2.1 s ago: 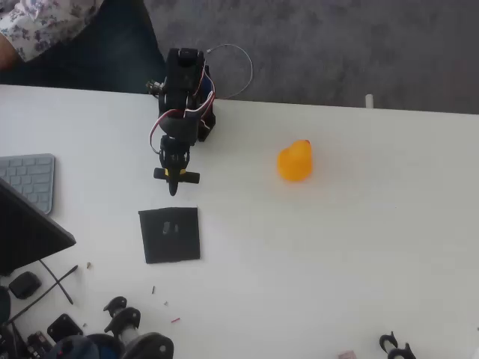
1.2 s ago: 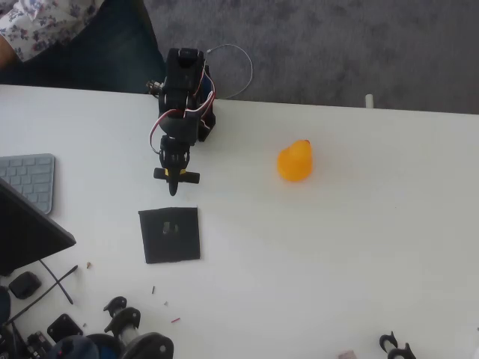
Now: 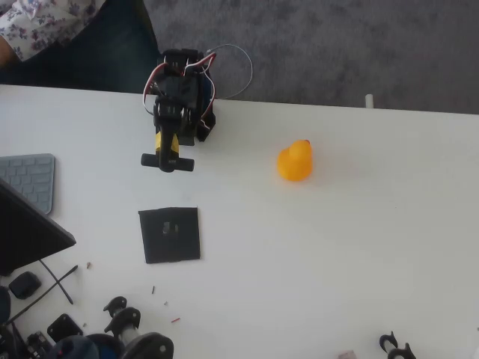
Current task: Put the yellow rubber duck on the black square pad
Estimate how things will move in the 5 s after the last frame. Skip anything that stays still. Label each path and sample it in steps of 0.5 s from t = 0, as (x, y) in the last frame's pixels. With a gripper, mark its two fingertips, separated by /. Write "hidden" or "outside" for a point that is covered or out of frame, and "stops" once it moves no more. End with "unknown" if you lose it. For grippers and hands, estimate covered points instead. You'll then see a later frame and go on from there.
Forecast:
black robot gripper: (165, 168)/(165, 169) (158, 188)/(158, 188) (193, 203)/(191, 202) (253, 186)/(250, 188) (284, 153)/(281, 157) (285, 130)/(283, 134) (288, 114)/(282, 123) (297, 116)/(283, 128) (307, 127)/(285, 141) (314, 138)/(287, 152) (314, 143)/(287, 156)

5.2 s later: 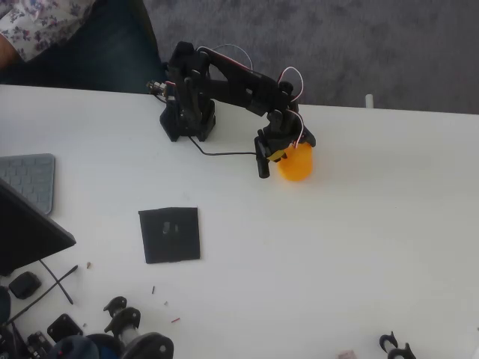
yellow rubber duck: (296, 161) (296, 161) (297, 160) (296, 161) (294, 162) (297, 162) (307, 162) (296, 181) (260, 223) (209, 241) (166, 230)
black robot gripper: (314, 145)/(287, 157) (315, 141)/(288, 153) (315, 142)/(288, 155) (312, 143)/(289, 155) (309, 146)/(289, 155) (312, 146)/(293, 154) (321, 144)/(301, 153) (311, 164)/(290, 170) (278, 212)/(257, 208) (224, 234)/(212, 221) (175, 230)/(169, 216)

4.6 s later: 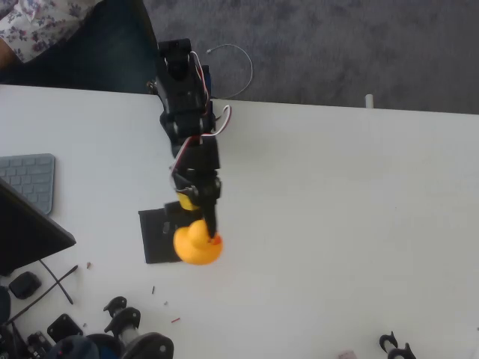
yellow rubber duck: (198, 243) (158, 227) (157, 216) (158, 224) (171, 226) (174, 232) stops
black robot gripper: (213, 237)/(202, 223) (166, 228)/(161, 214) (165, 223)/(160, 209) (165, 230)/(161, 215) (182, 232)/(172, 215) (188, 238)/(172, 215) (190, 231)/(174, 210) (187, 214)/(174, 197) (184, 208)/(174, 192) (183, 200)/(175, 190) (178, 197)/(173, 191)

